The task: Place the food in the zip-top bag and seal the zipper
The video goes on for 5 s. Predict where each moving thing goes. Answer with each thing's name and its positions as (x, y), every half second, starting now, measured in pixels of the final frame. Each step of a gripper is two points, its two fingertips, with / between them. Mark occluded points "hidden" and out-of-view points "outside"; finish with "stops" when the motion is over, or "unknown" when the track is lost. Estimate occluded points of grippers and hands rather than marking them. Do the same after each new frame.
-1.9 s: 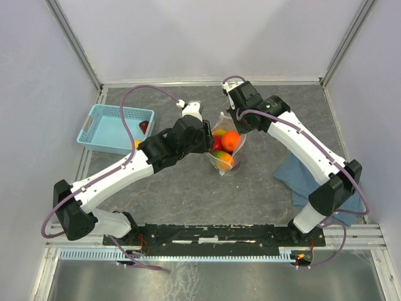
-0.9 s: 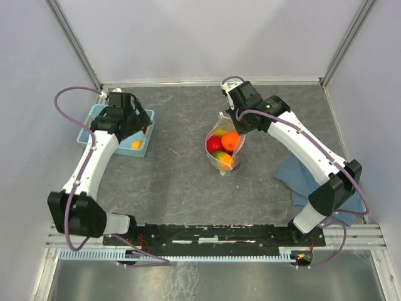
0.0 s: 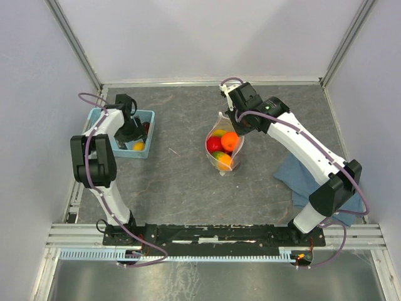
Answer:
yellow lemon: (138, 146) (140, 147) (138, 147) (132, 142) (134, 136) (156, 131) (192, 130) (216, 140) (218, 145) (215, 150) (216, 151)
robot's left gripper: (129, 150)/(144, 143) (135, 152)/(147, 147) (130, 149)/(142, 144) (124, 142)/(136, 137) (128, 136)/(139, 129) (150, 129)/(160, 122) (188, 125)/(198, 120) (213, 131)/(224, 130) (211, 138)/(226, 138) (204, 136)/(222, 135) (171, 123)/(190, 118)

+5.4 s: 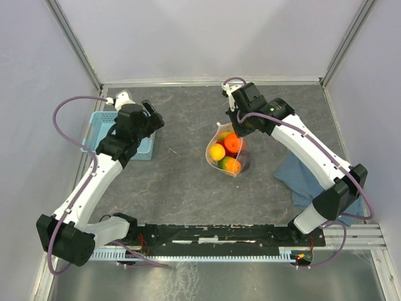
small dark red fruit: hidden hidden (147, 130) (147, 131) (145, 132) (150, 131) (175, 132) hidden hidden (217, 165) (217, 165)
robot's left gripper: (143, 127)/(160, 116) (135, 140)/(146, 127) (138, 136)/(147, 124) (142, 135)/(150, 126) (142, 135)/(149, 128) (143, 131)/(150, 123) (174, 130)/(183, 125) (206, 142)/(216, 142) (218, 146)/(228, 148) (218, 148)/(232, 151) (202, 145)/(217, 146)

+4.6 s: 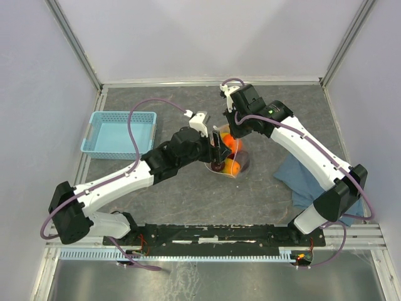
clear dotted zip-top bag: (227, 152) (226, 153) (226, 153) (223, 155) (220, 156) (219, 156) (217, 157) (217, 157) (217, 156) (219, 155) (222, 153)
yellow lemon: (217, 154) (216, 153) (215, 154) (213, 154) (212, 154) (211, 155) (209, 156) (209, 156) (208, 157) (211, 159) (215, 161)
small dark red fruit: (217, 165) (216, 165) (216, 165) (216, 164) (216, 162) (215, 163) (214, 164) (215, 163) (216, 163) (221, 163) (228, 163)
orange: (232, 144) (231, 144) (231, 144) (228, 148) (224, 151) (222, 150) (219, 150) (218, 149) (218, 149) (217, 147) (216, 145)
green and orange mango: (229, 167) (228, 167) (228, 167) (225, 170) (222, 172) (223, 172) (224, 171) (226, 170) (227, 169) (231, 164) (236, 157)
red apple: (226, 152) (225, 152) (224, 152) (216, 157) (209, 162) (207, 163) (204, 165) (203, 165) (202, 165) (206, 166) (210, 167)
yellow-green fruit: (224, 138) (223, 138) (221, 139) (218, 141) (214, 143) (211, 145) (207, 148) (206, 149) (205, 149) (204, 151) (202, 153)
large dark purple fruit: (241, 160) (241, 160) (241, 161) (235, 161) (228, 162) (227, 161) (226, 161) (227, 159) (228, 158) (230, 154) (232, 149)
robot's left gripper: (216, 148)/(231, 150) (200, 147)/(215, 147) (207, 149)/(210, 149) (209, 144)/(209, 144) (209, 143)/(209, 143) (210, 134)/(210, 134) (205, 147)/(205, 147) (206, 144)/(206, 144) (206, 144)/(206, 143) (172, 133)/(184, 129) (178, 147)/(192, 150)
robot's right gripper: (231, 134)/(231, 134) (231, 134)/(231, 134) (229, 135)/(229, 135) (226, 144)/(233, 140) (230, 157)/(238, 153) (232, 136)/(232, 136) (229, 143)/(231, 142) (234, 152)/(243, 148) (236, 154)/(236, 154) (240, 142)/(240, 142) (239, 137)/(239, 137)

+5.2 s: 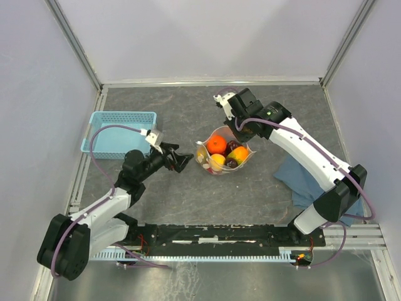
clear dotted zip-top bag: (223, 152) (223, 152) (223, 152) (217, 155) (212, 159) (212, 162) stops
yellow lemon: (217, 162) (217, 162) (217, 162) (214, 163) (211, 166) (210, 168) (210, 168) (209, 167) (207, 163) stops
small dark red fruit: (231, 163) (231, 163) (231, 163) (229, 162) (226, 163) (225, 165) stops
orange: (216, 145) (216, 145) (216, 145) (209, 149) (202, 153) (200, 157) stops
green and orange mango: (237, 155) (237, 155) (237, 155) (234, 154) (230, 154) (229, 156) (229, 157) stops
red apple: (212, 167) (212, 167) (212, 167) (208, 170) (205, 174) (204, 176) stops
yellow-green fruit: (202, 154) (202, 155) (201, 156) (195, 162) (190, 168) (189, 170) (188, 170) (187, 169) stops
large dark purple fruit: (232, 147) (232, 147) (232, 147) (225, 150) (218, 153) (217, 155) stops
robot's left gripper: (180, 146)/(193, 154) (190, 140)/(199, 157) (201, 142)/(203, 150) (201, 149)/(201, 149) (196, 153)/(196, 153) (195, 155)/(195, 155) (195, 155)/(195, 155) (195, 155)/(195, 155) (193, 153)/(193, 153) (192, 149)/(195, 157) (197, 151)/(197, 151)
robot's right gripper: (239, 138)/(239, 138) (237, 139)/(237, 139) (237, 138)/(237, 138) (234, 139)/(237, 137) (217, 146)/(223, 131) (195, 156)/(194, 141) (189, 152)/(188, 144) (193, 151)/(193, 151) (197, 149)/(197, 149) (197, 149)/(197, 149) (194, 150)/(194, 150)

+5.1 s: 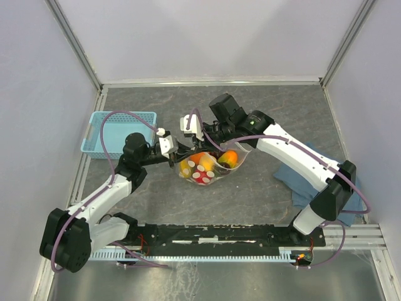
clear dotted zip-top bag: (211, 164) (208, 164) (212, 162) (209, 159) (206, 157) (205, 154) (205, 150) (204, 153) (204, 157) stops
yellow lemon: (207, 163) (205, 163) (210, 161) (205, 157) (201, 154) (201, 151) (202, 146) (199, 150) (199, 157) (200, 160) (200, 160)
orange: (198, 157) (196, 157) (202, 154) (202, 150) (200, 148) (201, 145) (202, 141) (201, 143) (201, 145) stops
green and orange mango: (227, 159) (226, 158) (232, 161) (229, 161) (223, 160) (223, 156) (224, 151) (221, 157) (222, 162) stops
red apple: (202, 176) (200, 177) (205, 174) (200, 170) (196, 168) (197, 166) (199, 161) (197, 163) (196, 167) stops
yellow-green fruit: (185, 168) (182, 171) (187, 166) (186, 160) (184, 157) (186, 155) stops
large dark purple fruit: (216, 156) (214, 155) (223, 157) (219, 155) (214, 152) (214, 148) (215, 143) (213, 147) (214, 151) stops
robot's left gripper: (197, 151)/(197, 151) (195, 149)/(195, 149) (190, 146)/(190, 146) (183, 140)/(183, 140) (176, 134)/(176, 134) (175, 134)/(175, 134) (178, 128)/(178, 128) (163, 125)/(172, 127) (136, 133)/(151, 133) (114, 139)/(134, 135) (104, 147)/(124, 143)
robot's right gripper: (194, 150)/(194, 150) (198, 147)/(198, 147) (210, 145)/(210, 145) (220, 146)/(220, 146) (232, 149)/(232, 149) (243, 143)/(243, 143) (241, 141)/(241, 141) (236, 151)/(236, 150) (232, 167)/(237, 159) (246, 154)/(266, 140) (285, 147)/(311, 148)

